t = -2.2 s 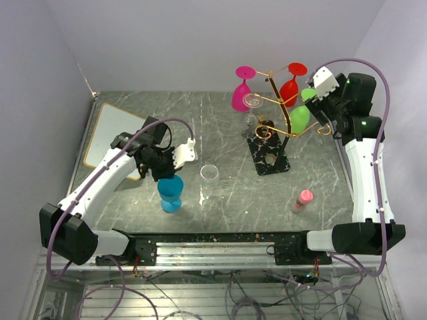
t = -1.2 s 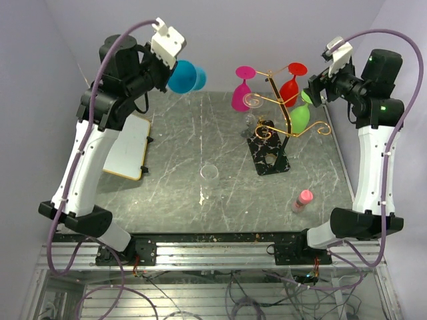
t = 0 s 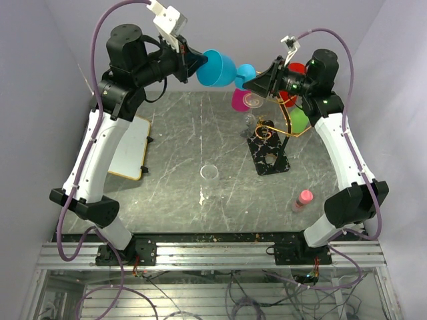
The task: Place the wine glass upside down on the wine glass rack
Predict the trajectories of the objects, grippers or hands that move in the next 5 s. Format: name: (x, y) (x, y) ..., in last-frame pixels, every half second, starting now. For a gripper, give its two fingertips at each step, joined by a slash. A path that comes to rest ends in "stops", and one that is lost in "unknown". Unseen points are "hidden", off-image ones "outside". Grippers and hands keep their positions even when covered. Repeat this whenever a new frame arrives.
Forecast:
blue wine glass: (222, 70) (227, 77) (257, 77) (316, 73) (348, 104) (359, 144) (332, 157) (315, 152) (302, 146) (303, 145) (308, 145)
robot's left gripper: (210, 59)/(210, 59) (212, 66)/(215, 68) (196, 65)/(214, 84) (160, 88)/(181, 111) (149, 107)/(169, 131) (145, 107)/(166, 131) (142, 105)/(163, 127) stops
robot's right gripper: (243, 84)/(246, 82) (248, 79)/(249, 79) (282, 76)/(283, 75) (352, 75)/(354, 75) (413, 107)/(415, 107) (399, 151)/(400, 150) (363, 140)/(364, 139) (338, 130)/(339, 128) (322, 120)/(323, 119) (322, 119)/(323, 118) (326, 119)/(327, 118)

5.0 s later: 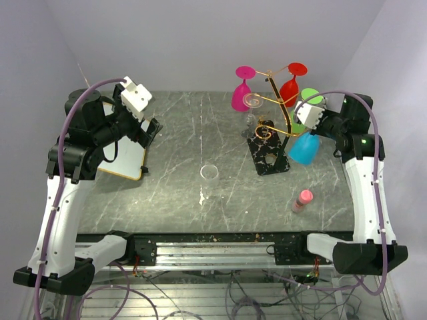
robot's left gripper: (142, 104)/(162, 126) (143, 105)/(163, 126) (143, 105)/(163, 127) (144, 108)/(163, 130) (148, 117)/(166, 138) (164, 131)/(178, 146) (192, 140)/(201, 155) (203, 154)/(210, 168) (208, 165)/(210, 173) (210, 168)/(210, 170) (204, 169)/(204, 169)
robot's right gripper: (326, 119)/(327, 118) (331, 121)/(332, 119) (335, 125)/(336, 123) (332, 132)/(333, 129) (330, 137)/(334, 129) (324, 140)/(337, 122) (324, 135)/(341, 117) (324, 135)/(342, 119) (325, 136)/(342, 120) (325, 136)/(342, 120) (330, 128)/(353, 108)

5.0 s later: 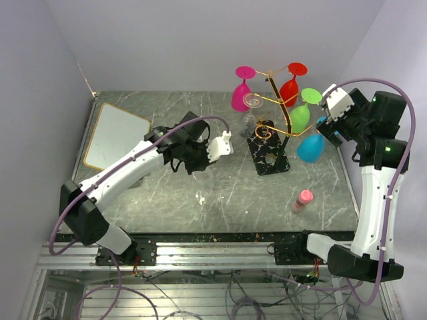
clear wine glass: (204, 180) (194, 162) (200, 127) (200, 96) (200, 85) (201, 85) (201, 86) (202, 88) (207, 93) (223, 112) (242, 138)
robot's left gripper: (204, 169)/(204, 169) (188, 150)/(188, 150) (185, 115)/(185, 115) (180, 81)/(180, 81) (179, 74)/(179, 74) (181, 75)/(181, 75) (183, 77)/(183, 77) (184, 77)/(184, 77) (183, 79)/(192, 87) (158, 82)/(178, 103) (134, 107)/(158, 125)
robot's right gripper: (330, 129)/(352, 108) (328, 116)/(354, 93) (296, 94)/(316, 76) (253, 103)/(263, 88) (235, 101)/(240, 91) (231, 94)/(235, 88) (227, 91)/(229, 89) (225, 91)/(226, 91) (230, 86)/(231, 85) (250, 84)/(251, 83) (268, 118)/(268, 116)

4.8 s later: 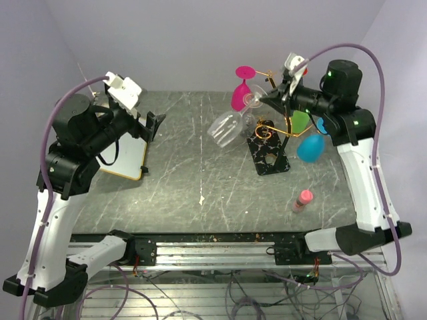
clear wine glass: (232, 123) (255, 159) (271, 159) (275, 156) (267, 154) (259, 153) (256, 154) (253, 155) (256, 155) stops
robot's left gripper: (141, 93)/(165, 114) (129, 119)/(153, 134) (128, 125)/(150, 138) (127, 130)/(151, 141) (129, 130)/(152, 142) (133, 130)/(156, 141) stops
robot's right gripper: (261, 98)/(261, 96) (277, 133)/(278, 131) (297, 135)/(297, 134) (297, 129)/(297, 128) (286, 126)/(287, 124) (270, 126)/(271, 125) (263, 130)/(263, 128) (264, 132)/(264, 130) (268, 131)/(268, 129) stops

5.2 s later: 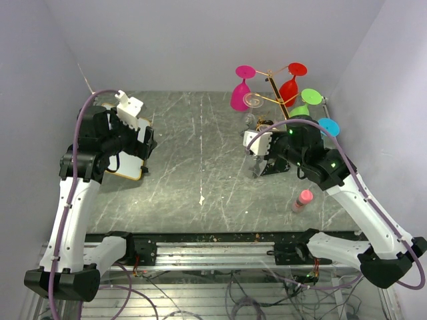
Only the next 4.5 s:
robot's left gripper: (135, 130)/(157, 143) (136, 130)/(157, 143) (136, 130)/(157, 143) (136, 131)/(157, 144) (127, 128)/(150, 140) (101, 119)/(130, 123) (98, 122)/(128, 123) (101, 126)/(130, 130) (102, 126)/(131, 129) (98, 126)/(127, 128)
robot's right gripper: (271, 134)/(271, 133) (273, 136)/(273, 132) (276, 139)/(278, 132) (281, 145)/(287, 124) (295, 138)/(312, 112) (304, 119)/(333, 105) (321, 111)/(353, 107) (334, 112)/(367, 109) (333, 127)/(366, 124) (322, 136)/(354, 131)

